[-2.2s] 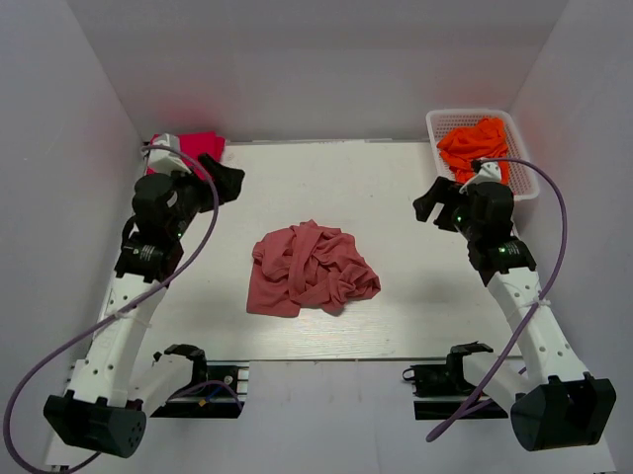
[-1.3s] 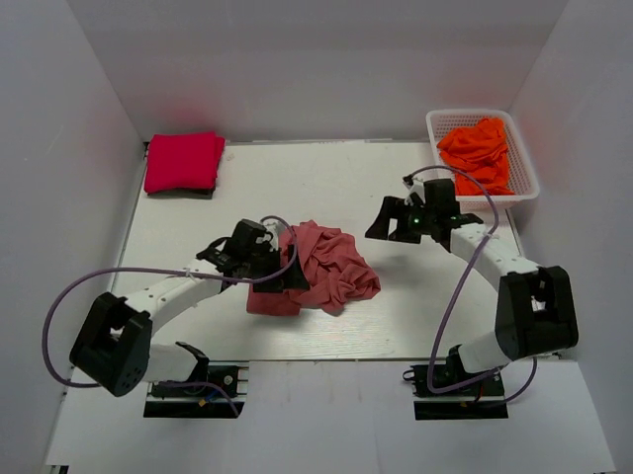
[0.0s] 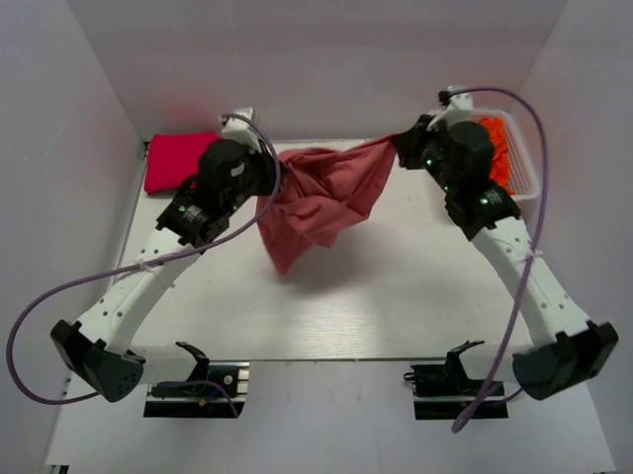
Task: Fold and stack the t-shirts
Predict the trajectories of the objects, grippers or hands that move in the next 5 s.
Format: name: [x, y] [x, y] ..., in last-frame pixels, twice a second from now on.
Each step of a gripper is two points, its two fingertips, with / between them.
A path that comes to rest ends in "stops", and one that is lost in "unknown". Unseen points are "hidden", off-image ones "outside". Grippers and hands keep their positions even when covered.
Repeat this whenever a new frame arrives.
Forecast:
dusty red t-shirt: [320, 198] [329, 167] [322, 223] [321, 252] [319, 253] [320, 252] [341, 227] [333, 212] [318, 212] [324, 232] [332, 247]
robot's left gripper: [285, 167]/[285, 167] [246, 128]/[246, 128] [285, 184]/[308, 184] [273, 214]/[304, 211] [240, 316]/[271, 308] [277, 318]/[284, 316] [273, 229]/[273, 229] [184, 154]/[184, 154] [49, 166]/[49, 166] [92, 180]/[92, 180] [220, 193]/[220, 193]
robot's right gripper: [395, 137]/[395, 137] [469, 87]/[469, 87] [412, 158]/[412, 158] [384, 198]/[414, 201] [365, 240]/[390, 232] [348, 232]/[351, 231] [380, 188]/[380, 188] [450, 145]/[450, 145] [548, 131]/[548, 131] [517, 148]/[517, 148] [423, 173]/[423, 173]

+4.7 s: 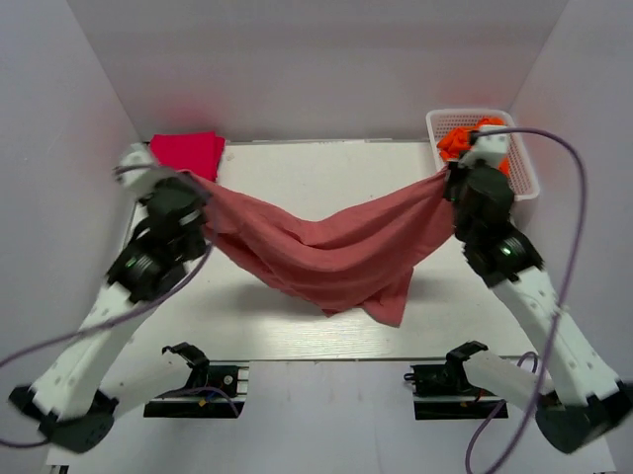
dusty red t-shirt: [333, 247] [331, 247] [331, 247] [331, 247] [331, 247] [331, 247] [330, 244] [319, 231] [307, 180] [312, 210] [316, 241]
robot's left gripper: [183, 173]/[183, 173] [217, 194]/[217, 194] [229, 203]/[229, 203] [226, 213]/[226, 213] [227, 218]/[227, 218] [226, 220]/[226, 220] [221, 216]/[221, 216] [200, 166]/[200, 166] [144, 101]/[144, 101] [62, 75]/[62, 75] [55, 93]/[55, 93]
robot's right gripper: [459, 164]/[459, 164] [412, 155]/[412, 155] [364, 181]/[393, 173] [321, 306]/[339, 292] [317, 313]/[336, 299] [330, 298]/[330, 298] [345, 272]/[345, 272] [419, 178]/[419, 178] [508, 88]/[508, 88] [595, 91]/[595, 91] [613, 118]/[613, 118]

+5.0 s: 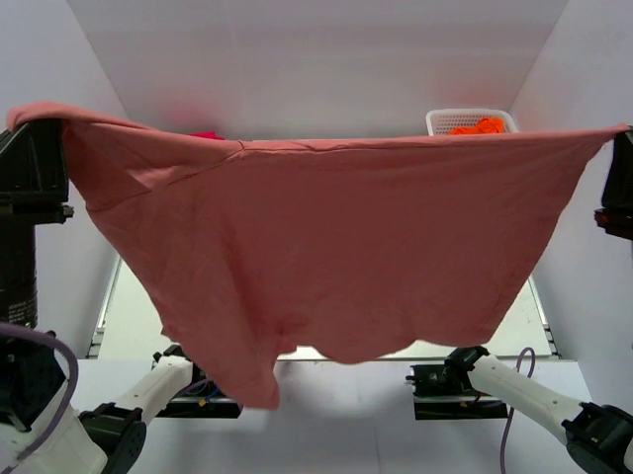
dusty red t-shirt: [316, 237] [310, 279] [327, 263] [325, 260] [325, 260] [325, 258] [318, 245] [314, 237] stops
robot's left gripper: [48, 95]/[48, 95] [207, 133]/[207, 133] [243, 161]/[243, 161] [240, 138]/[266, 131] [239, 146]/[267, 138] [245, 225]/[273, 218] [236, 197]/[263, 190] [242, 196]/[270, 190] [305, 221]/[332, 223] [296, 236]/[324, 239] [295, 240]/[323, 242]
robot's right gripper: [620, 119]/[620, 119] [465, 158]/[465, 158] [439, 169]/[439, 169] [415, 140]/[443, 135] [400, 153]/[433, 147] [387, 250]/[416, 249] [377, 235]/[405, 234] [382, 223]/[411, 225] [413, 284]/[432, 291] [411, 266]/[413, 266] [379, 268]/[392, 266]

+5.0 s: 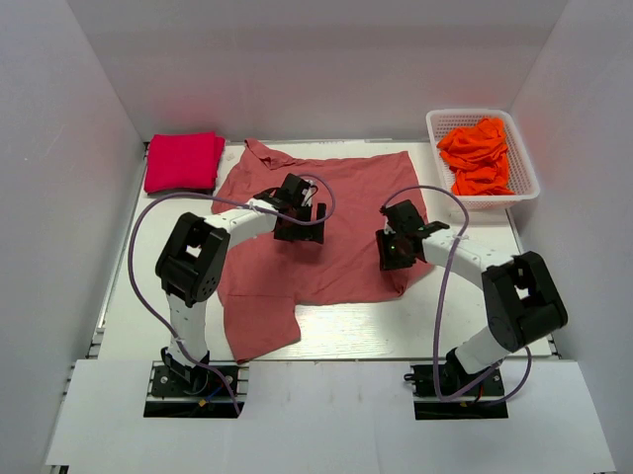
robot's left gripper: [295, 240]/[323, 242] [295, 240]/[323, 242] [295, 240]/[323, 242] [294, 239]/[322, 241] [293, 239]/[321, 240] [293, 239]/[321, 239] [293, 239]/[321, 239] [291, 238]/[319, 239] [291, 238]/[319, 238] [287, 235]/[315, 236] [272, 232]/[301, 232]
robot's right gripper: [381, 268]/[392, 267] [391, 251]/[414, 250] [396, 273]/[411, 275] [411, 277]/[411, 277] [434, 303]/[440, 306] [416, 282]/[447, 294] [403, 278]/[432, 288] [386, 270]/[413, 278] [372, 264]/[399, 265] [384, 274]/[413, 278] [419, 287]/[448, 294]

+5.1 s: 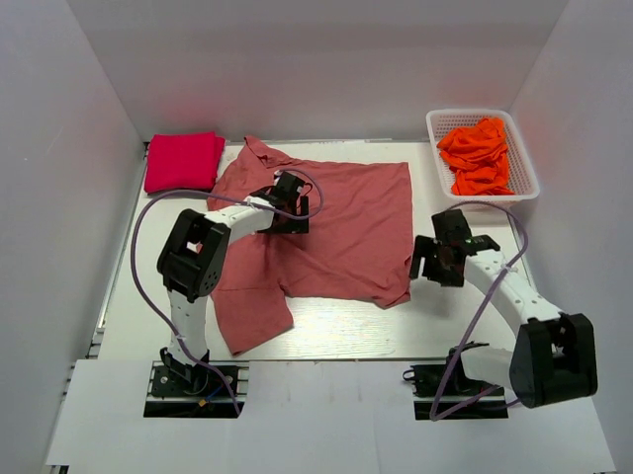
robot's right gripper: [412, 277]/[441, 283] [381, 267]/[406, 266] [381, 268]/[381, 268] [352, 245]/[373, 247] [369, 249]/[392, 247] [373, 271]/[396, 269] [362, 266]/[386, 261] [358, 257]/[375, 249] [360, 259]/[370, 254] [366, 258]/[366, 258] [384, 269]/[384, 269]

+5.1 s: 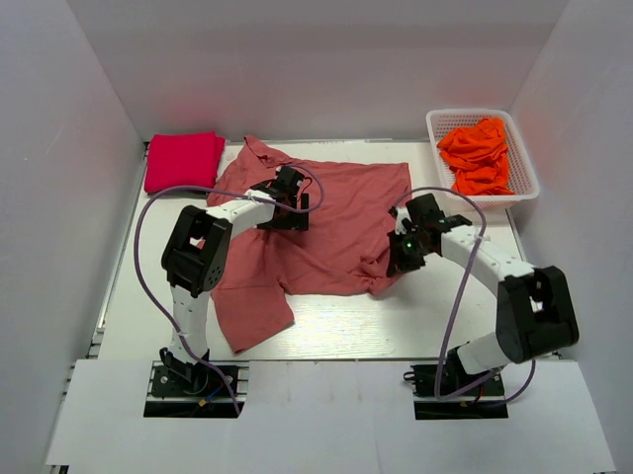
dusty red t-shirt: [301, 235] [303, 238] [304, 239] [304, 239] [308, 241] [318, 245] [318, 245] [317, 236] [316, 227] stops
robot's left gripper: [271, 229]/[299, 230] [271, 229]/[300, 230] [271, 229]/[300, 230] [272, 230]/[301, 231] [257, 226]/[288, 223] [244, 250]/[276, 245] [247, 199]/[275, 194] [248, 186]/[274, 182] [240, 177]/[268, 174] [213, 273]/[241, 254] [222, 341]/[236, 328]
robot's right gripper: [388, 274]/[388, 274] [413, 313]/[413, 313] [399, 295]/[429, 308] [376, 260]/[403, 268] [384, 251]/[410, 261] [397, 245]/[425, 252] [389, 203]/[416, 207] [377, 186]/[403, 187] [374, 166]/[401, 164] [397, 239]/[427, 245] [415, 253]/[445, 264]

